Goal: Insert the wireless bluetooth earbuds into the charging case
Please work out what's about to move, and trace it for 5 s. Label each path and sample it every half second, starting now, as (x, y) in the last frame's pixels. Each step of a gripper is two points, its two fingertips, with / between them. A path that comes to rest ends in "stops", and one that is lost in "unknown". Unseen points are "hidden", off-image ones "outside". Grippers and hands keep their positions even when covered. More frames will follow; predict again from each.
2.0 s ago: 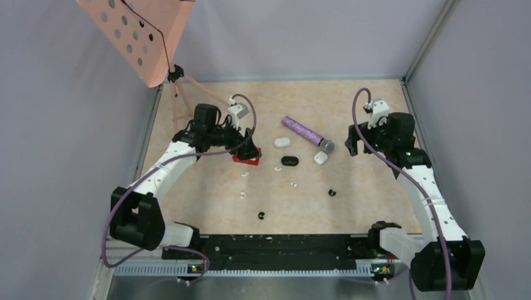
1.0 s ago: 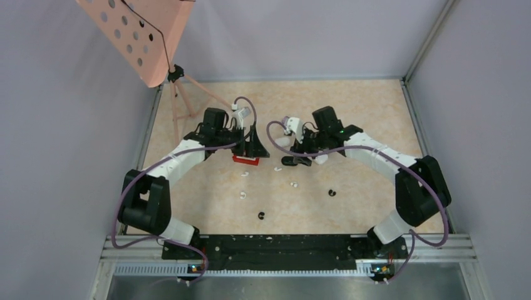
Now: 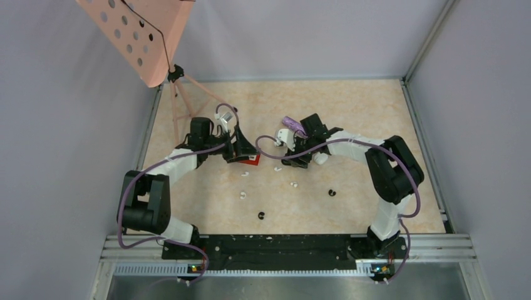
black charging case: (290, 161) (286, 151) (282, 136) (280, 131) (280, 131) (284, 133) (285, 143) (282, 153) stops
robot's left gripper: (249, 158)/(259, 152) (261, 157)/(270, 153) (275, 135)/(279, 133) (279, 134)/(282, 131) (282, 134)/(283, 133) (285, 135)/(285, 135) (280, 145)/(280, 149) (279, 152)/(279, 157) stops
robot's right gripper: (293, 165)/(294, 154) (292, 149)/(294, 141) (290, 138)/(293, 129) (288, 137)/(291, 128) (287, 138)/(290, 129) (288, 141)/(295, 122) (298, 134)/(302, 118) (289, 157)/(289, 143) (287, 156)/(288, 144) (287, 152)/(289, 141) (288, 147)/(290, 135)

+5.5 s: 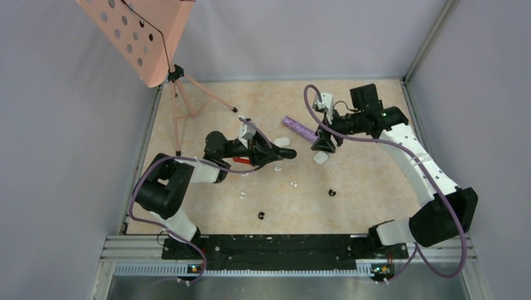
robot's right gripper: (311, 148)/(315, 135) (302, 163)/(303, 150) (295, 162)/(295, 151) (295, 157)/(295, 153) (294, 154)/(295, 149) (295, 155)/(295, 150) (295, 155)/(295, 150) (295, 154)/(295, 150) (295, 155)/(295, 149) (291, 152)/(293, 142) (292, 143)/(294, 134)

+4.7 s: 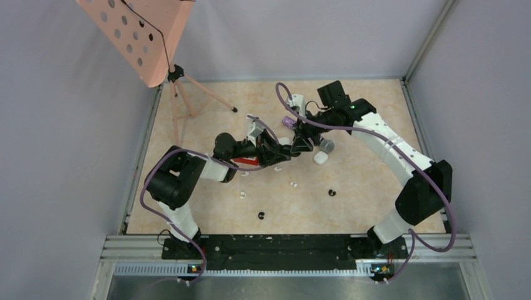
black charging case: (291, 151) (293, 150) (288, 146) (280, 139) (278, 138) stops
robot's left gripper: (291, 153)/(292, 157) (292, 154)/(292, 159) (290, 152)/(291, 156) (280, 145)/(281, 148) (278, 143)/(279, 146) stops
robot's right gripper: (291, 150)/(294, 141) (292, 142)/(295, 134) (312, 141)/(315, 130) (331, 191)/(332, 188) (332, 192)/(332, 190) (330, 194)/(331, 192) (330, 196)/(332, 191) (331, 192)/(332, 187) (331, 189)/(333, 186) (333, 196)/(333, 193) (332, 195)/(333, 190)

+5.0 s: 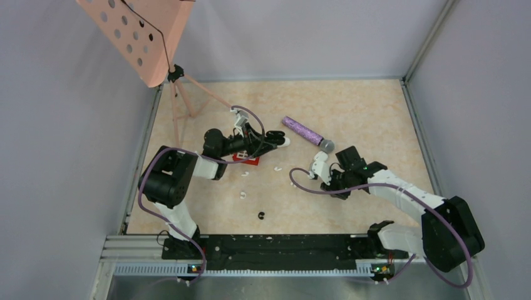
black charging case: (275, 138) (275, 139) (278, 143) (283, 149) (283, 151) (282, 153) (282, 154) (282, 155) (283, 154) (280, 151) (271, 142)
black earbud: (333, 192) (332, 191) (321, 177) (301, 158) (295, 156) (290, 156) (287, 156) (286, 156) (285, 157) (283, 153) (274, 144)
robot's left gripper: (275, 142)/(277, 145) (275, 143)/(277, 146) (278, 145)/(279, 149) (282, 153)/(282, 158) (282, 155)/(282, 159) (283, 157)/(282, 161) (282, 158)/(282, 163) (283, 158)/(282, 163) (283, 158)/(283, 163) (282, 154)/(282, 158) (271, 139)/(273, 141)
robot's right gripper: (332, 195)/(333, 190) (333, 192)/(333, 188) (325, 179)/(325, 178) (303, 157)/(303, 156) (295, 157)/(295, 156) (289, 157)/(289, 156) (290, 155)/(290, 155) (287, 156)/(287, 156) (287, 157)/(288, 150) (291, 160)/(291, 153) (282, 203)/(280, 198)

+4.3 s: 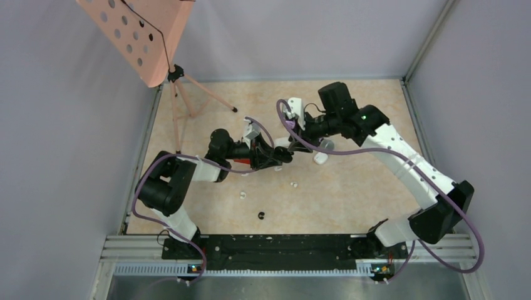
black charging case: (283, 154) (274, 145) (266, 136) (261, 130) stops
black earbud: (285, 157) (277, 147) (269, 138) (264, 132) stops
robot's left gripper: (283, 158)/(283, 162) (275, 142)/(277, 145) (263, 136)/(265, 137) stops
robot's right gripper: (288, 149)/(289, 141) (290, 193)/(289, 188) (262, 209)/(259, 205) (256, 214)/(253, 211) (257, 214)/(254, 211) (258, 213)/(255, 210) (261, 213)/(258, 210) (262, 214)/(260, 211) (263, 213)/(261, 209) (260, 207)/(260, 201) (265, 207)/(266, 202)

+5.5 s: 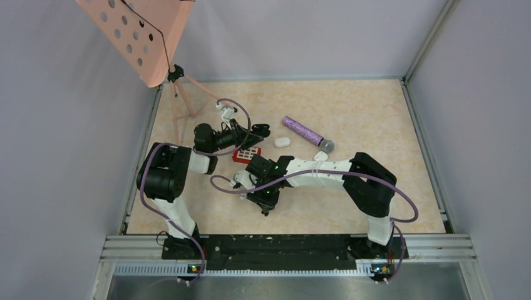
black charging case: (261, 130) (261, 130) (261, 130) (261, 129) (265, 133) (265, 144) (265, 148) stops
robot's left gripper: (261, 136)/(263, 137) (261, 136)/(263, 138) (261, 136)/(263, 138) (261, 135)/(263, 137) (265, 139)/(267, 141) (270, 145)/(270, 148) (270, 149)/(271, 152) stops
robot's right gripper: (265, 210)/(266, 206) (265, 213)/(266, 209) (264, 211)/(264, 211) (266, 210)/(266, 209) (272, 184)/(272, 183) (268, 142)/(268, 141) (273, 134)/(273, 133) (273, 135)/(273, 134) (270, 138)/(270, 137) (268, 140)/(269, 139) (267, 141)/(267, 140)

